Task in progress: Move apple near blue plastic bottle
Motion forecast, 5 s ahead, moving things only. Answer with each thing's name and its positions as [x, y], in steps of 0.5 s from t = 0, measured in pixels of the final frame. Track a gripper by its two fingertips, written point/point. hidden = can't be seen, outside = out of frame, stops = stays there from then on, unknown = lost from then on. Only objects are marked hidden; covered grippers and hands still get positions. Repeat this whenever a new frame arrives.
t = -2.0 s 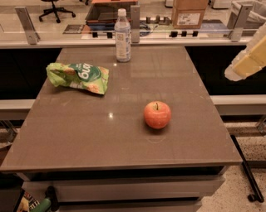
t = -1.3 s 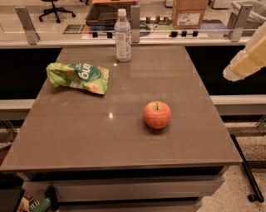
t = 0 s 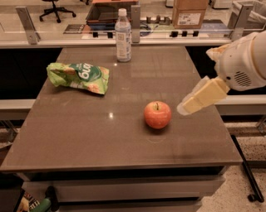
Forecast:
red apple: [157, 115] [157, 115] [157, 115] [157, 115] [156, 116] [155, 117] [154, 119] [155, 119] [155, 120] [157, 120] [160, 121]
robot gripper with yellow fingers: [179, 110]/[208, 52] [168, 119]/[195, 66] [157, 124]/[182, 76] [149, 131]/[172, 83] [145, 130]/[165, 89] [143, 126]/[159, 94] [141, 121]/[153, 100] [141, 120]/[152, 100] [141, 119]/[151, 100] [142, 116]/[149, 102] [144, 109]/[146, 106]

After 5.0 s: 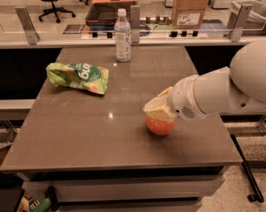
red apple: [160, 121] [165, 123] [166, 122] [166, 122] [166, 121] [166, 121] [166, 121] [165, 121] [163, 121] [163, 118] [165, 109]
robot gripper with yellow fingers: [144, 109]/[146, 106] [139, 128]/[156, 92] [139, 137]/[164, 83] [142, 136]/[166, 82] [146, 136]/[170, 84] [150, 136]/[173, 86] [147, 137]/[166, 96] [145, 138]/[163, 102] [145, 133]/[159, 106] [146, 129]/[159, 104] [149, 120]/[161, 97]

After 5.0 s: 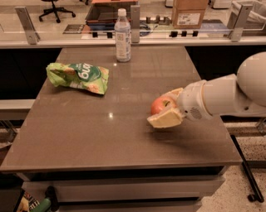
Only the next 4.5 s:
red apple: [165, 109] [170, 84] [170, 63] [164, 55] [158, 51] [150, 54] [143, 57] [141, 59] stops
robot gripper with yellow fingers: [149, 120]/[161, 97] [155, 95]/[167, 74] [157, 73]/[168, 54] [152, 63]/[163, 45] [145, 58]/[156, 42] [138, 61]/[148, 46] [132, 64]/[141, 49] [130, 66]/[139, 51] [129, 66]/[138, 51] [128, 67]/[137, 52]

